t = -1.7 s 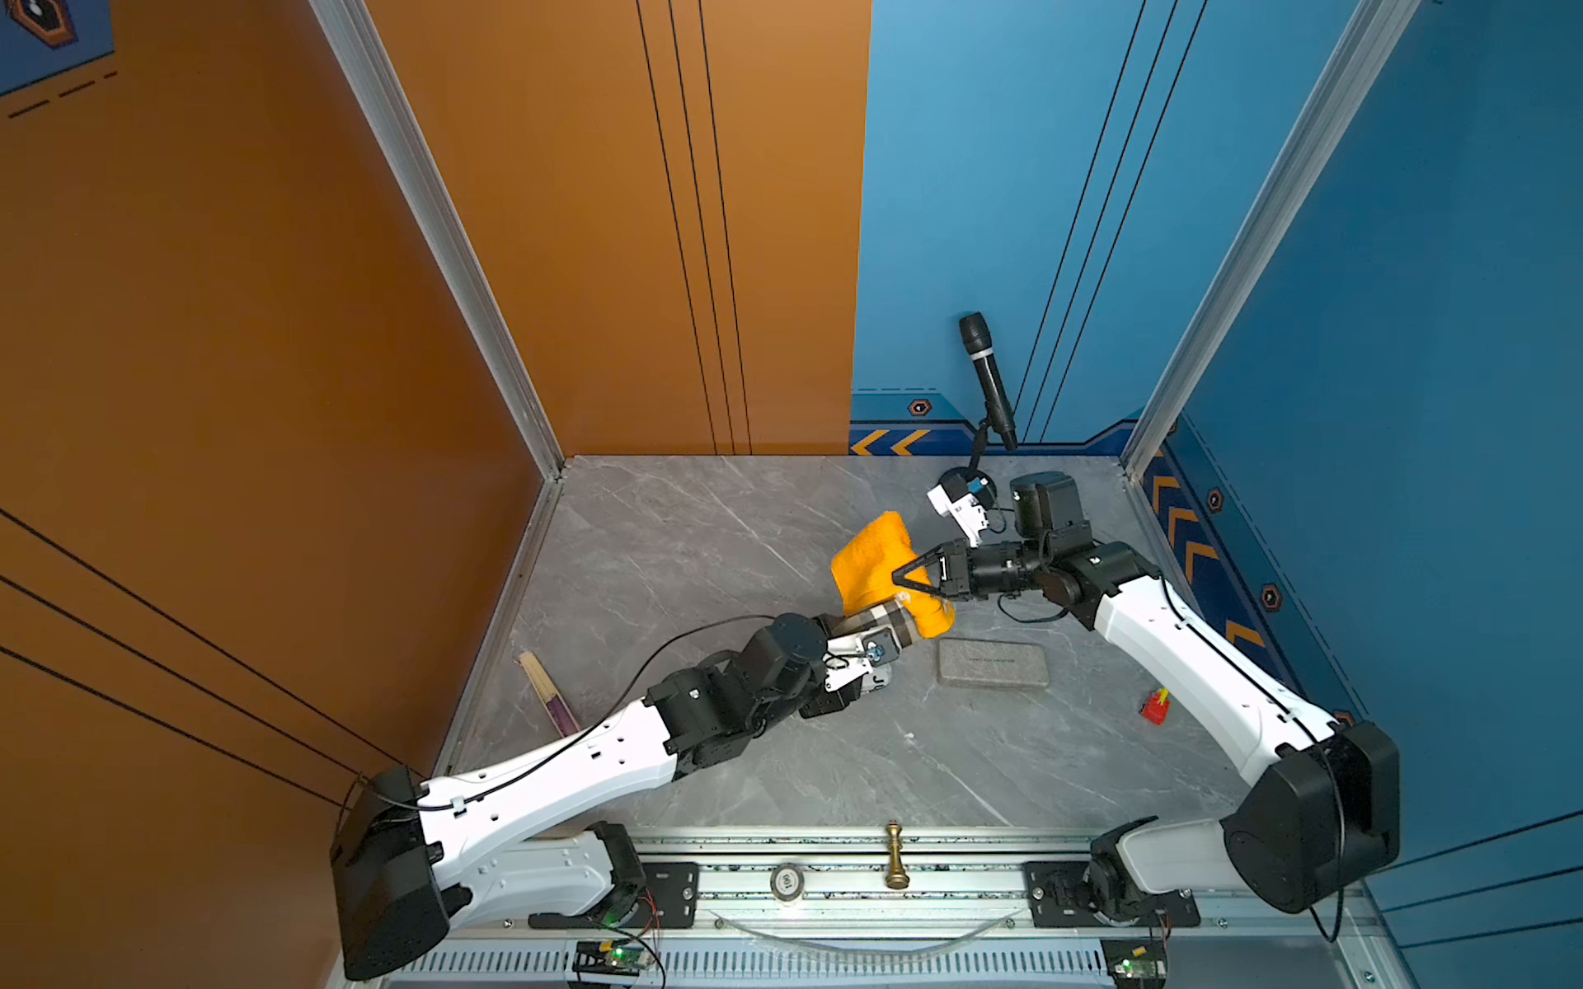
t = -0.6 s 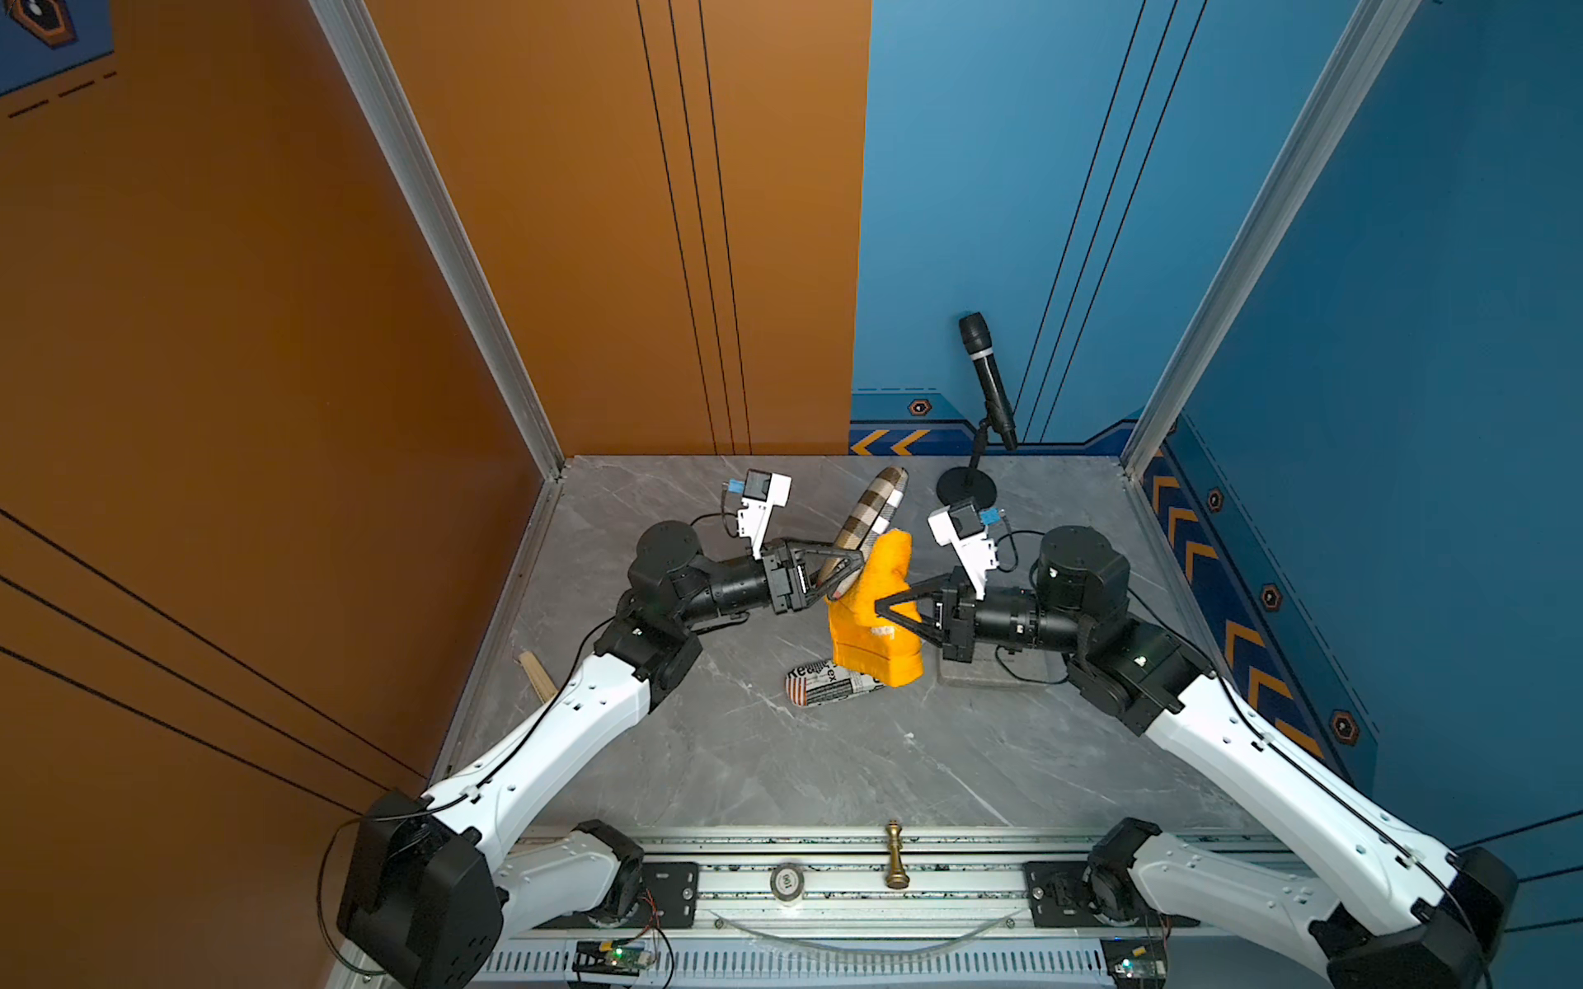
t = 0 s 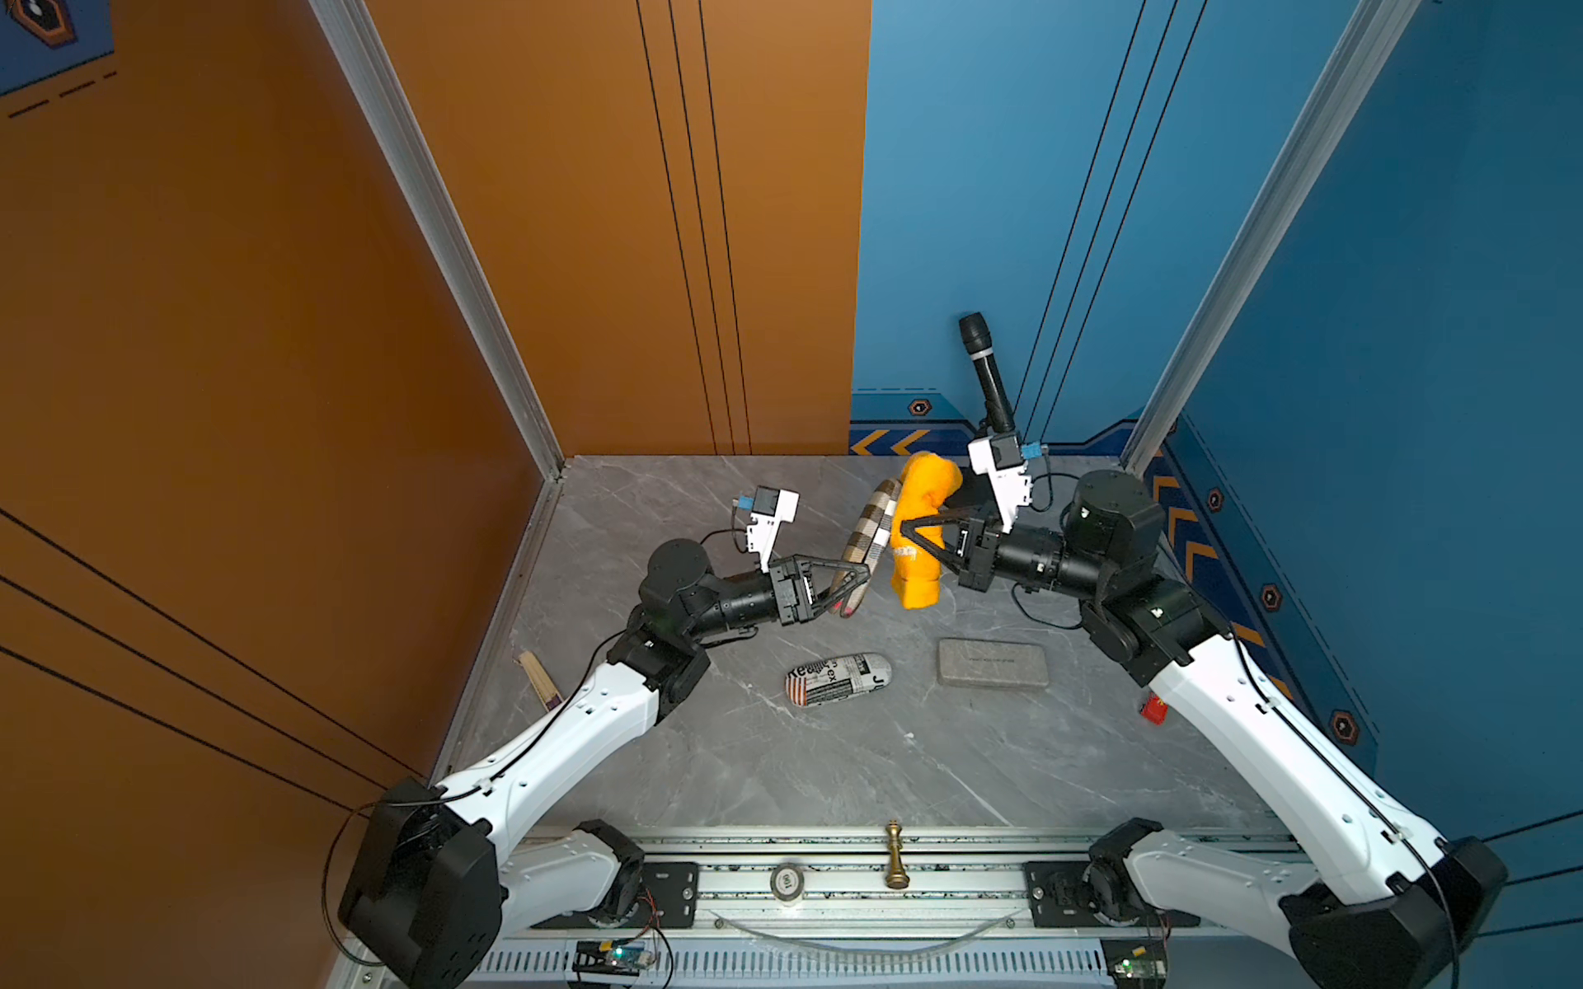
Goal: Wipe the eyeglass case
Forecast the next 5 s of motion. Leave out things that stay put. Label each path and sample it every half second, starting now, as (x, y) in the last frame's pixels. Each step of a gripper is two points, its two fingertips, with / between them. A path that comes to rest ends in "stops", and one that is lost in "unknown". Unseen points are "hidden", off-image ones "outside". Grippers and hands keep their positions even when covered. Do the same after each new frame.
plaid eyeglass case: (866, 546) (864, 550) (864, 548) (865, 544) (861, 539) (854, 530) (840, 536) (810, 558) (802, 589) (795, 617) (808, 621)
orange cloth: (923, 527) (916, 514) (903, 552) (893, 581) (888, 565) (874, 635) (929, 574) (975, 565) (979, 575) stops
robot's left gripper: (860, 573)/(868, 574) (858, 575)/(866, 573) (863, 582)/(869, 578) (863, 573)/(867, 568) (860, 573)/(863, 569) (855, 557)/(860, 551) (843, 563)/(858, 555) (791, 583)/(824, 572) (766, 626)/(798, 610) (781, 640)/(819, 618) (792, 643)/(838, 614)
robot's right gripper: (903, 526)/(904, 525) (889, 558)/(890, 557) (888, 560)/(888, 559) (890, 547)/(890, 547) (881, 563)/(882, 562) (853, 626)/(854, 624) (930, 564)/(931, 563) (972, 554)/(974, 554) (970, 571)/(972, 572) (981, 573)/(982, 573) (984, 573)/(985, 573)

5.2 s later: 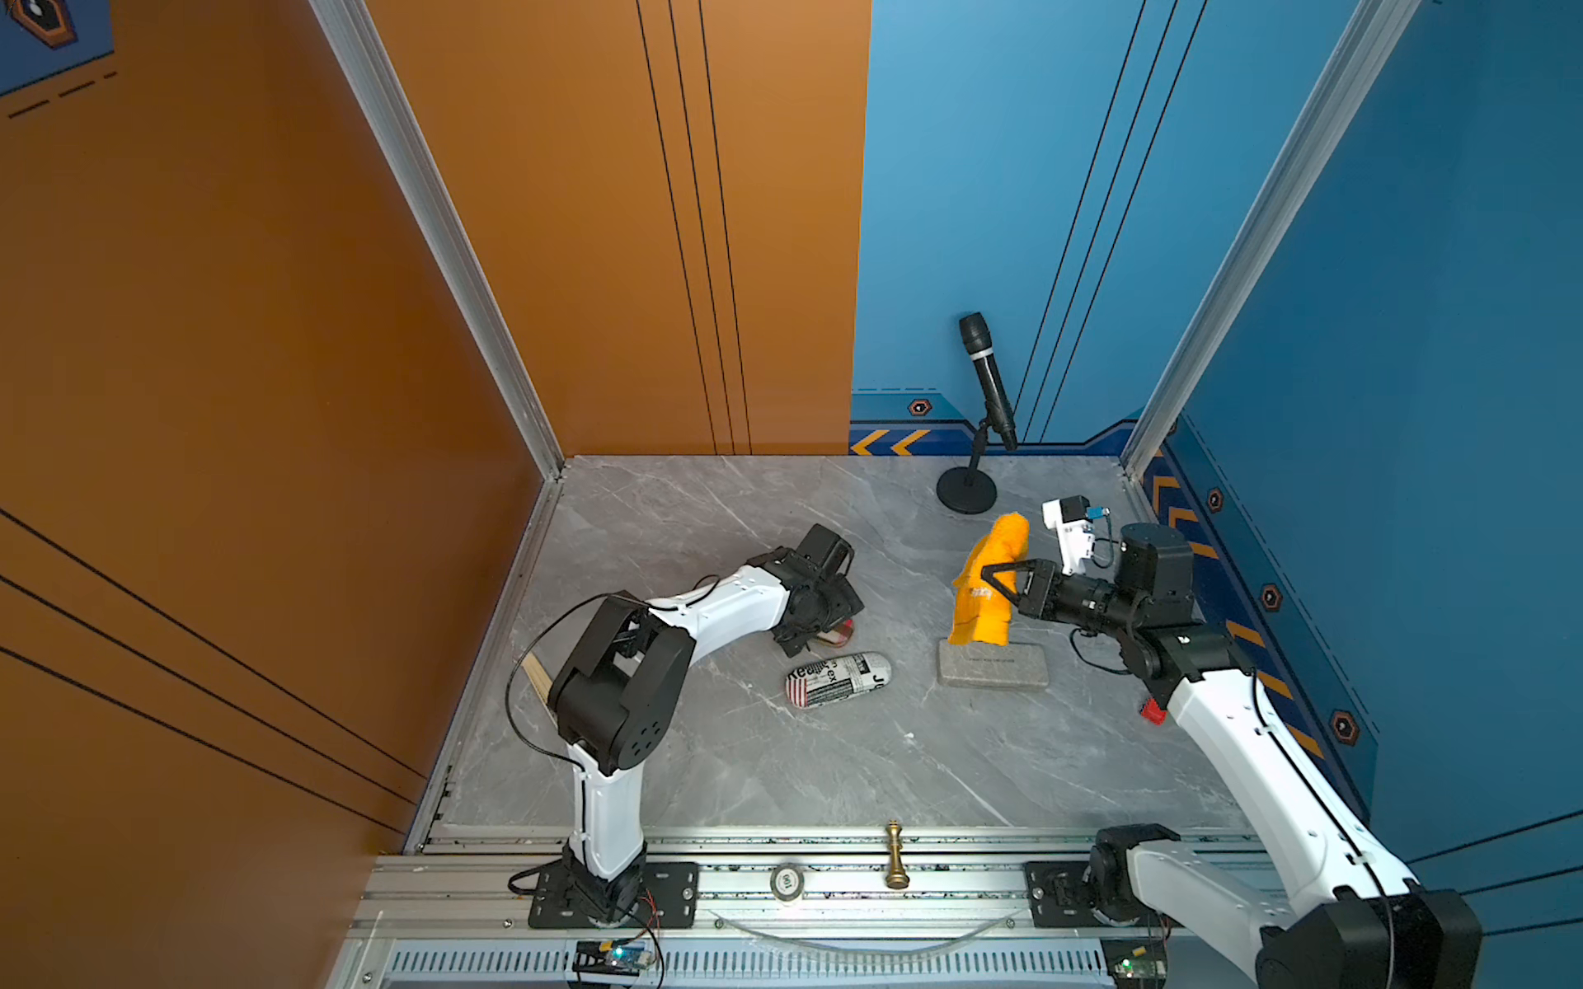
plaid eyeglass case: (816, 616) (811, 613) (799, 613) (803, 611) (804, 610) (806, 609) (815, 572) (848, 583) (863, 607) (873, 619) (876, 632)
orange cloth: (989, 584) (992, 581) (974, 581) (971, 583) (969, 584) (966, 584) (975, 580) (947, 592) (912, 608) stops
robot's left gripper: (806, 639)/(851, 608) (836, 628)/(880, 599) (792, 581)/(843, 593) (779, 599)/(815, 633) (774, 611)/(806, 645) (776, 619)/(796, 643) (774, 591)/(797, 615) (815, 596)/(839, 627) (826, 608)/(848, 644) (828, 615)/(848, 652) (833, 631)/(849, 671)
robot's right gripper: (986, 572)/(987, 572) (988, 571)/(990, 571) (971, 572)/(972, 573) (965, 575)/(966, 576) (962, 578)/(963, 578) (959, 578)/(960, 578) (963, 579)/(964, 579) (960, 567)/(962, 567) (911, 597)/(913, 597) (888, 604)/(890, 604) (885, 597)/(886, 597)

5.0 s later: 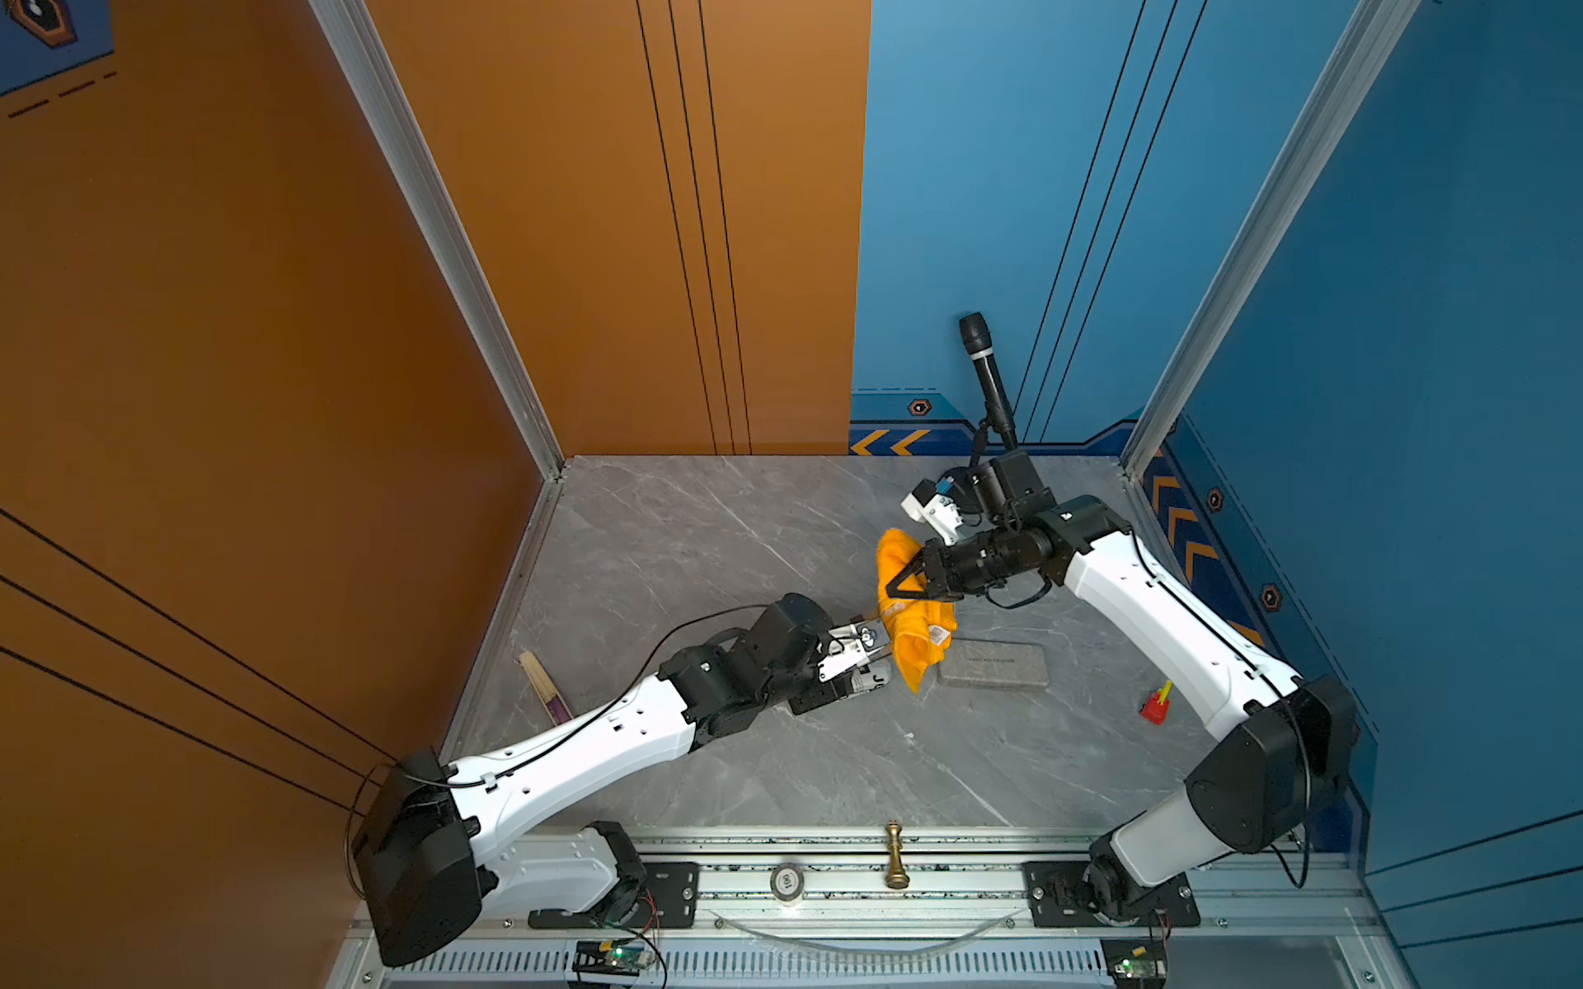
plaid eyeglass case: (876, 633) (871, 629) (866, 635) (868, 612) (864, 636) (848, 634) (831, 576) (848, 592) (860, 601) (859, 609) (847, 604)
orange cloth: (913, 608) (897, 602) (882, 612) (878, 551) (871, 599) (853, 597) (928, 620) (891, 606) (921, 568) (922, 566) (904, 579)
robot's left gripper: (832, 631)/(848, 671) (829, 624)/(847, 663) (820, 633)/(834, 674) (824, 617)/(837, 658) (823, 629)/(830, 669) (820, 620)/(828, 660) (783, 575)/(807, 609) (822, 601)/(846, 623) (833, 626)/(854, 646) (837, 641)/(856, 662) (825, 655)/(844, 675)
robot's right gripper: (891, 592)/(892, 592) (867, 602)/(869, 602) (853, 608)/(855, 607) (882, 554)/(884, 554) (853, 610)/(855, 610) (844, 608)/(845, 607) (928, 618)/(929, 617) (877, 599)/(879, 598) (900, 568)/(902, 567) (928, 551)/(930, 551) (896, 578)/(898, 577)

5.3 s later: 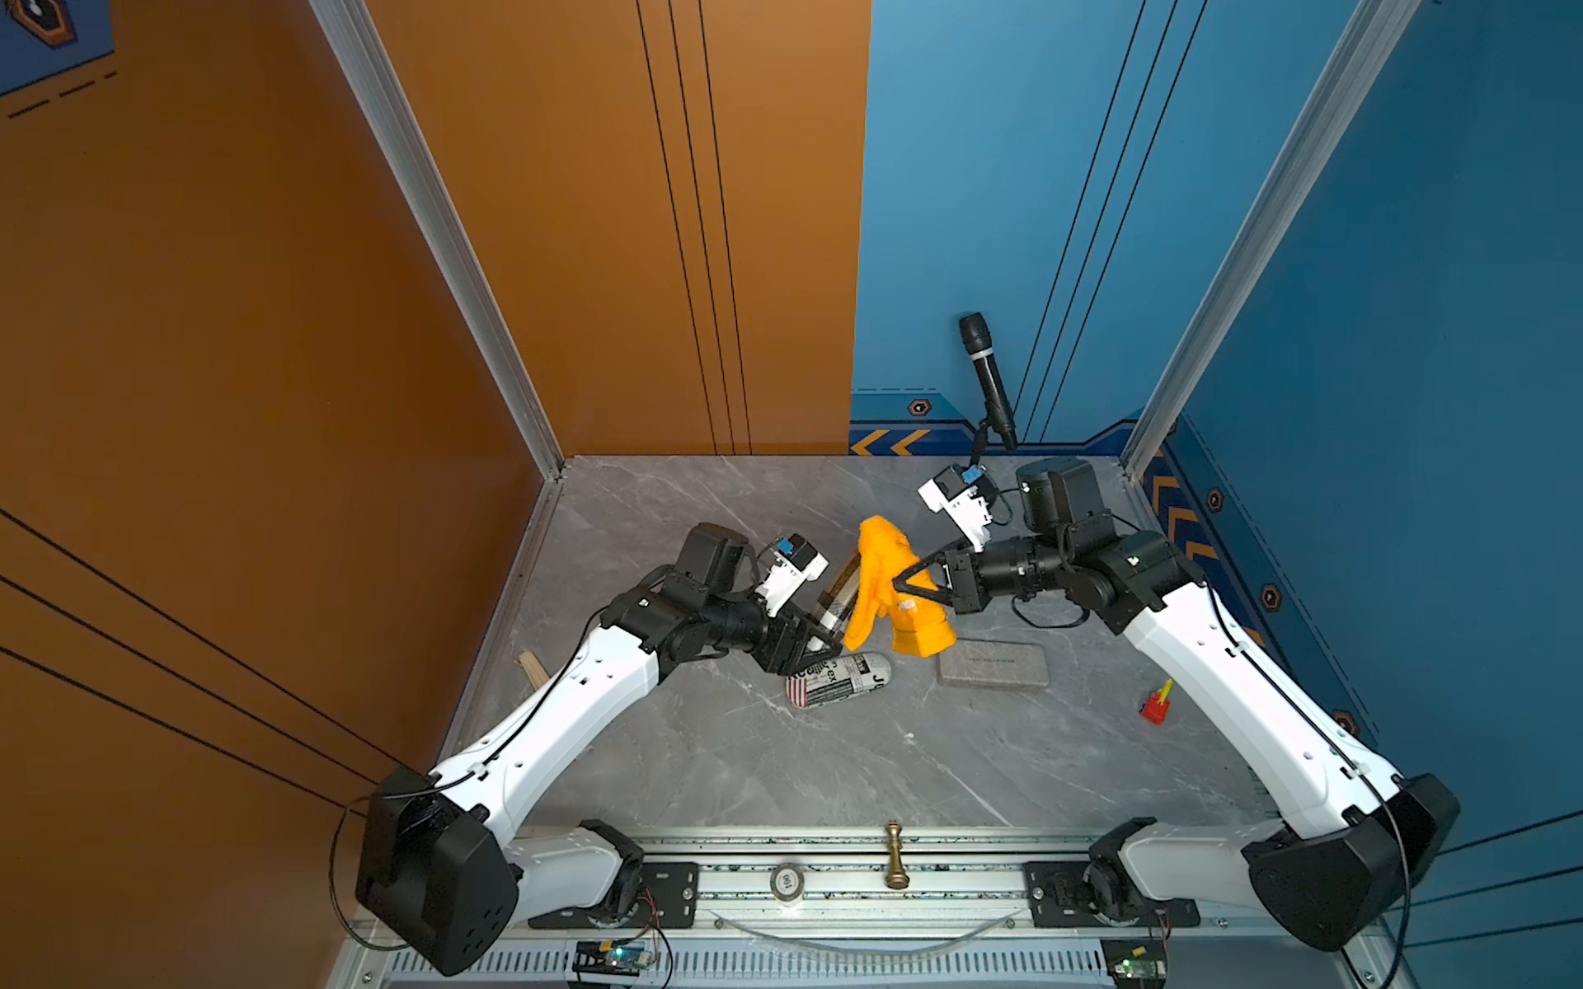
plaid eyeglass case: (839, 601) (849, 620) (859, 640) (859, 625) (851, 586) (855, 572) (865, 574) (873, 577) (877, 586) (873, 599) (875, 601)
orange cloth: (893, 588) (889, 599) (885, 609) (880, 615) (875, 617) (923, 568) (1007, 516) (1070, 576) (1085, 614) stops
robot's left gripper: (817, 629)/(839, 650) (806, 649)/(830, 671) (829, 666)/(847, 698) (811, 646)/(831, 672) (817, 598)/(840, 622) (813, 618)/(837, 642) (823, 574)/(838, 607) (843, 565)/(849, 598) (847, 580)/(850, 611) (849, 591)/(851, 621) (851, 586)/(852, 627)
robot's right gripper: (897, 582)/(898, 581) (887, 603)/(888, 603) (885, 600)/(886, 600) (925, 587)/(927, 586) (882, 601)/(883, 601) (940, 509)/(941, 510) (1018, 512)/(1020, 513) (1092, 543)/(1095, 542) (1066, 594)/(1069, 593) (1031, 605)/(1057, 598) (1012, 581)/(1057, 573)

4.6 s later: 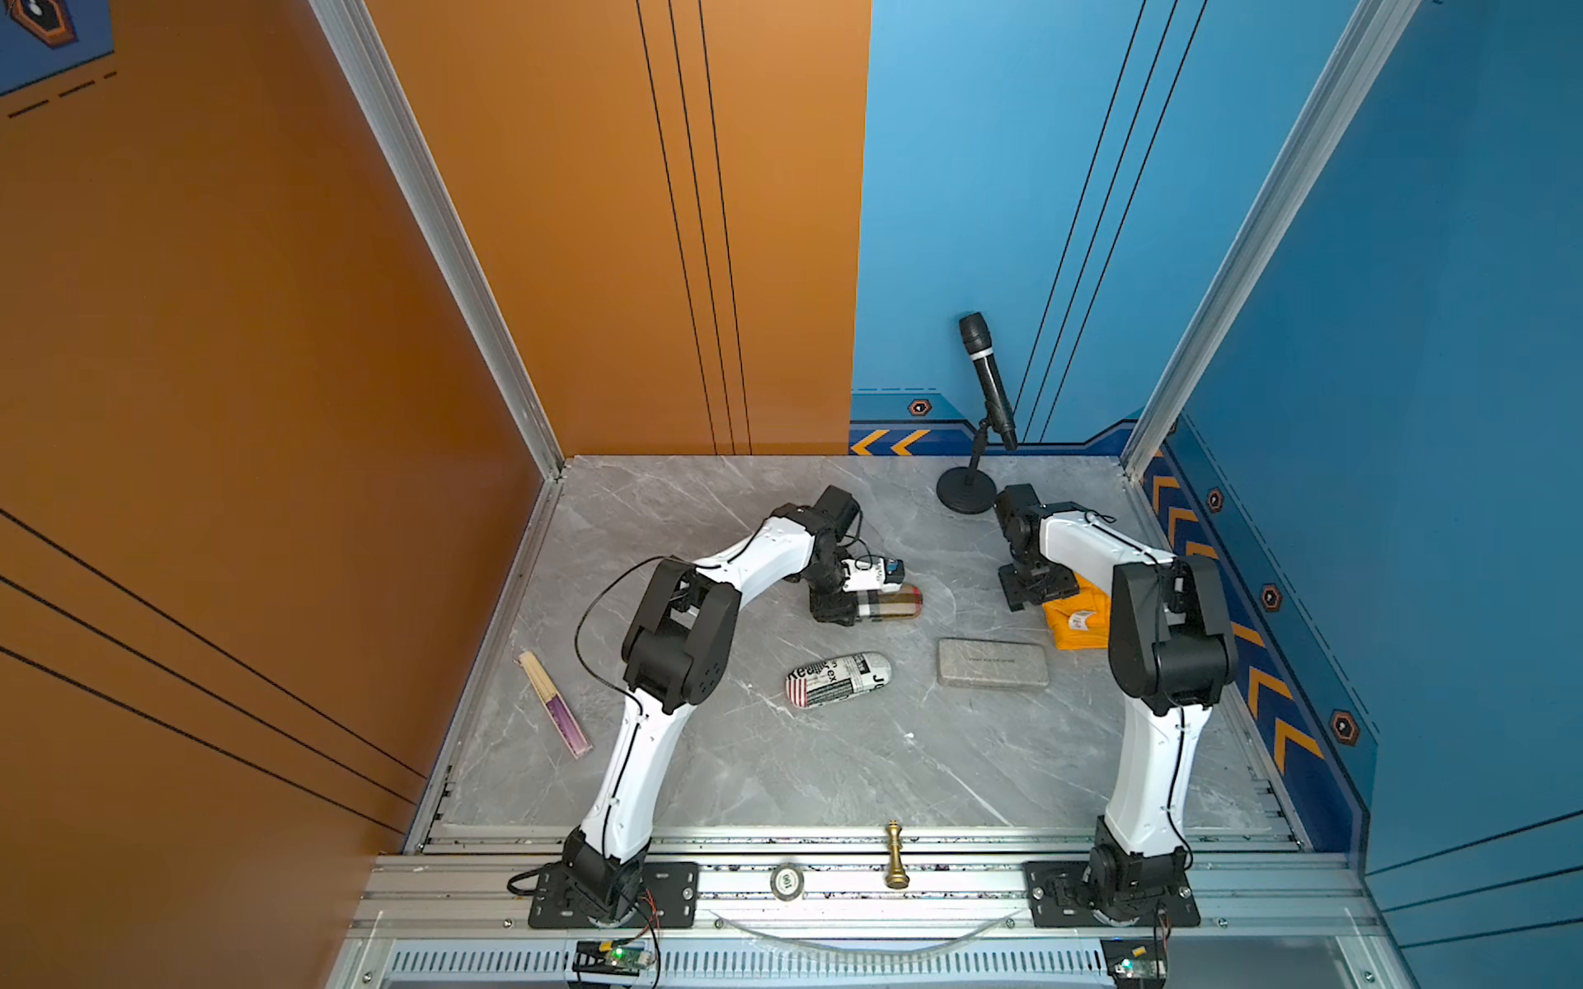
robot's left gripper: (849, 593)/(851, 623) (850, 585)/(851, 628) (851, 574)/(856, 623) (847, 552)/(860, 601) (874, 532)/(904, 575) (973, 523)/(1011, 524) (1043, 566)/(1074, 557) (1041, 586)/(1068, 568) (1022, 582)/(1059, 573) (1016, 574)/(1057, 573) (1007, 568)/(1048, 570)
robot's right gripper: (1024, 604)/(1060, 594) (1010, 581)/(1055, 574) (1015, 568)/(1062, 565) (1029, 570)/(1052, 573) (1060, 580)/(1061, 580) (1058, 588)/(1064, 593) (1052, 576)/(1055, 580) stops

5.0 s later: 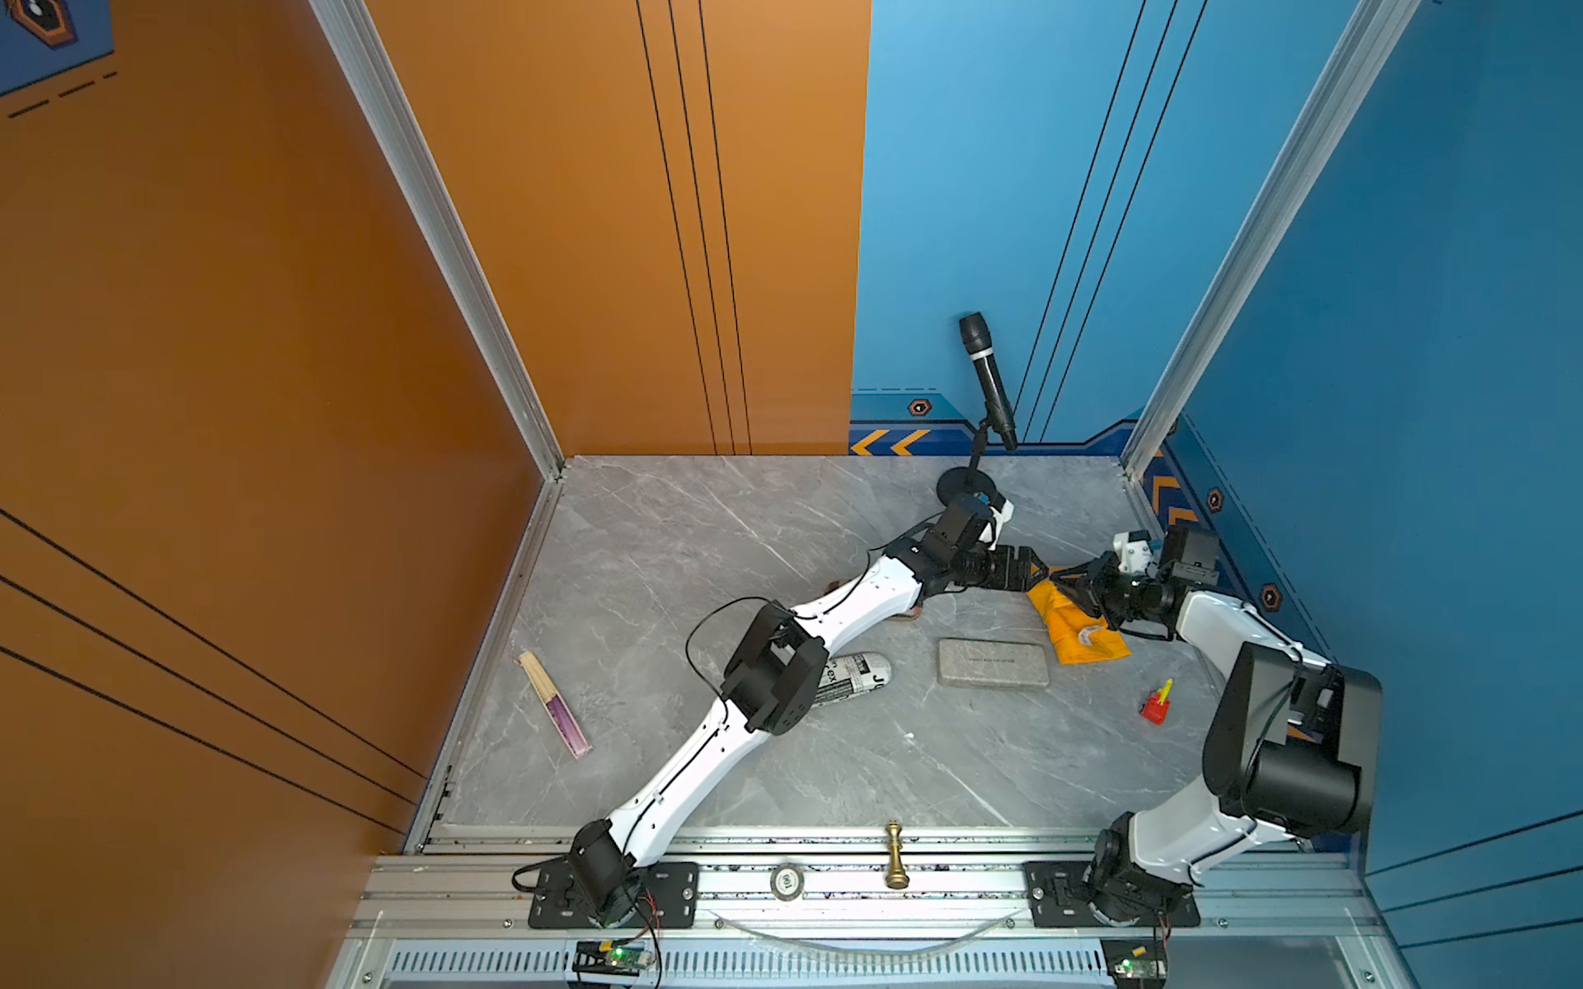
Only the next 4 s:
robot's left gripper: (1003, 568)/(1045, 570) (983, 563)/(1023, 594) (1044, 562)/(1079, 606) (1039, 571)/(1066, 605) (1001, 554)/(1042, 594) (812, 496)/(870, 510) (633, 610)/(696, 612) (614, 601)/(675, 599) (618, 596)/(677, 593)
robot's right gripper: (1054, 575)/(1057, 582) (1057, 564)/(1064, 576) (1048, 559)/(1054, 575) (1041, 557)/(1046, 573) (1051, 524)/(1060, 548) (1040, 506)/(1091, 526) (1045, 600)/(1107, 610) (1024, 606)/(1084, 612) (1027, 586)/(1086, 592)

